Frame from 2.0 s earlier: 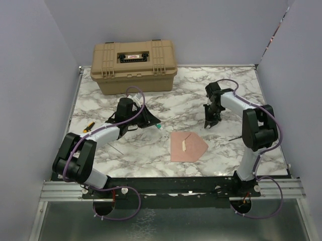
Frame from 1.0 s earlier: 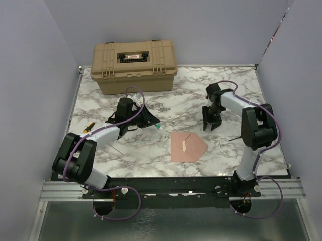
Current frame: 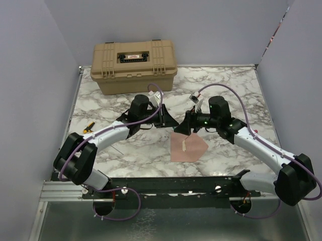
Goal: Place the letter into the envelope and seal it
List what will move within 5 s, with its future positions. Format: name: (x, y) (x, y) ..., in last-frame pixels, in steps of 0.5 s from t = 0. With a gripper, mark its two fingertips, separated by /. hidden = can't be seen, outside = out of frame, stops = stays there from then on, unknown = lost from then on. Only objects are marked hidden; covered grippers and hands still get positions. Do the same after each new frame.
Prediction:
green and white glue stick: (176, 128) (176, 126) (176, 118) (175, 111) (176, 110) (179, 111) (180, 106) (178, 104) (179, 114) (179, 119) (179, 120)
robot's left gripper: (177, 124)/(178, 124) (178, 121)/(180, 120) (173, 112)/(177, 111) (178, 110)/(180, 110) (180, 111)/(180, 111) (186, 110)/(187, 112) (186, 111)/(187, 114) (181, 103)/(182, 105) (185, 112)/(185, 115) (183, 121)/(183, 123) (182, 121)/(181, 123)
robot's right gripper: (174, 130)/(180, 126) (174, 129)/(175, 128) (174, 122)/(175, 122) (173, 118)/(173, 117) (174, 118)/(179, 115) (178, 106)/(182, 103) (181, 105)/(183, 105) (178, 98)/(181, 99) (178, 105)/(186, 100) (179, 119)/(181, 115) (177, 119)/(182, 112)

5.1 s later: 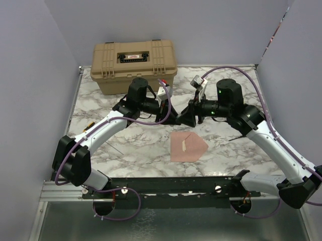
green and white glue stick: (179, 119) (179, 119) (178, 118) (176, 107) (174, 105) (175, 116) (175, 115) (175, 104) (179, 109) (179, 114) (177, 105)
robot's left gripper: (182, 121)/(181, 123) (182, 121)/(181, 123) (182, 120)/(181, 122) (177, 108)/(178, 110) (175, 107)/(177, 108) (179, 120)/(179, 122) (179, 120)/(179, 122) (178, 105)/(179, 107) (182, 112)/(182, 114) (181, 115)/(181, 118) (179, 102)/(180, 105)
robot's right gripper: (177, 119)/(182, 112) (180, 114)/(185, 109) (179, 115)/(180, 113) (177, 103)/(178, 103) (177, 100)/(185, 102) (173, 117)/(177, 112) (175, 114)/(175, 114) (175, 97)/(177, 99) (176, 106)/(182, 104) (178, 111)/(179, 111) (179, 98)/(181, 99)

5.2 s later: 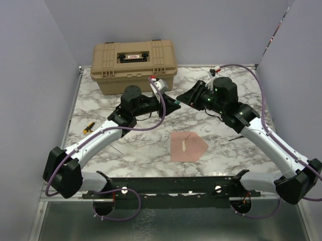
green and white glue stick: (177, 102) (177, 115) (177, 118) (177, 117) (176, 108) (176, 105) (177, 116) (177, 118) (177, 112) (177, 108) (176, 108)
robot's left gripper: (179, 102)/(180, 104) (181, 117)/(181, 120) (180, 124)/(180, 126) (180, 124)/(180, 126) (179, 107)/(180, 110) (178, 104)/(179, 106) (181, 120)/(180, 122) (180, 123)/(180, 125) (177, 112)/(178, 114) stops
robot's right gripper: (178, 97)/(183, 99) (184, 114)/(191, 106) (180, 123)/(183, 117) (178, 121)/(180, 118) (180, 103)/(180, 103) (179, 98)/(188, 99) (180, 117)/(185, 109) (178, 118)/(179, 117) (176, 107)/(177, 107) (176, 105)/(183, 107) (176, 108)/(177, 108)

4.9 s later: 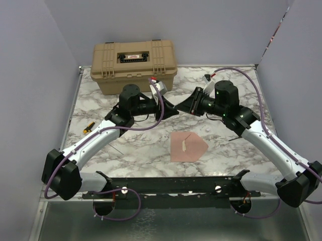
green and white glue stick: (177, 108) (176, 108) (176, 108) (176, 103) (176, 97) (176, 95) (176, 94) (176, 94) stops
robot's left gripper: (178, 109)/(179, 112) (177, 109)/(178, 111) (177, 109)/(178, 112) (170, 102)/(178, 116) (170, 100)/(177, 106) (169, 95)/(171, 95) stops
robot's right gripper: (176, 107)/(178, 108) (177, 107)/(178, 107) (174, 107)/(176, 108) (179, 104)/(179, 104) (182, 96)/(182, 97) (182, 91)/(182, 91) (180, 92)/(180, 92) (178, 93)/(178, 93) (174, 99)/(175, 99) (174, 97)/(174, 98) (174, 94)/(173, 96)

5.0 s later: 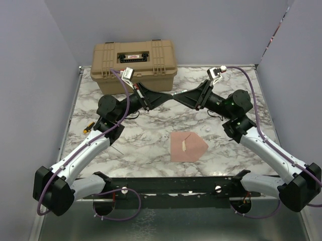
robot's left gripper: (171, 94)/(171, 94) (171, 95)/(171, 95) (171, 95)/(171, 95) (171, 95)/(172, 95) (170, 95)/(171, 95) (168, 96)/(168, 97) (162, 99)/(168, 101) (173, 127)/(174, 127) (178, 134)/(178, 134) stops
robot's right gripper: (174, 95)/(174, 96) (174, 93)/(174, 94) (172, 95)/(172, 96) (173, 95)/(173, 95) (173, 96)/(173, 96) (174, 96)/(174, 96) (180, 90)/(181, 91) (192, 126)/(194, 127) (184, 136)/(187, 137) (182, 138)/(185, 139) (179, 141)/(182, 141)

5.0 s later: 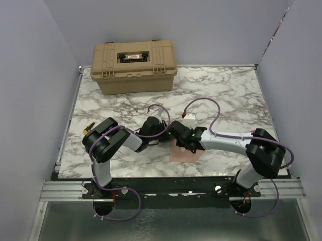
robot's right gripper: (180, 140)/(183, 141) (175, 146)/(178, 146) (177, 145)/(180, 145) (177, 140)/(180, 140) (176, 148)/(179, 148) (177, 146)/(180, 146) (177, 140)/(180, 140) (177, 146)/(180, 146) (178, 145)/(181, 144) (177, 140)/(180, 140) (175, 139)/(178, 139)

